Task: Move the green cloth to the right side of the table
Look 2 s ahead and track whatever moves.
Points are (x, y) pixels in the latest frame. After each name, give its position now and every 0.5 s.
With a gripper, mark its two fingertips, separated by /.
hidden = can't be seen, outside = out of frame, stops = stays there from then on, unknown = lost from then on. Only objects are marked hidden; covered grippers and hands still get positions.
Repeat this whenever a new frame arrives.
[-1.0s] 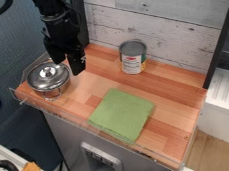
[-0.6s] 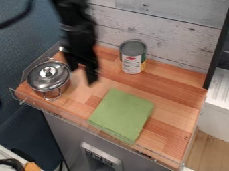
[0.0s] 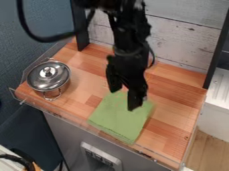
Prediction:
green cloth: (121, 115) (122, 115) (129, 113) (145, 108) (161, 104)
black robot gripper: (115, 92)/(131, 110) (103, 117)/(121, 134) (112, 111)/(129, 128) (130, 97)/(149, 114) (147, 84)/(169, 101)

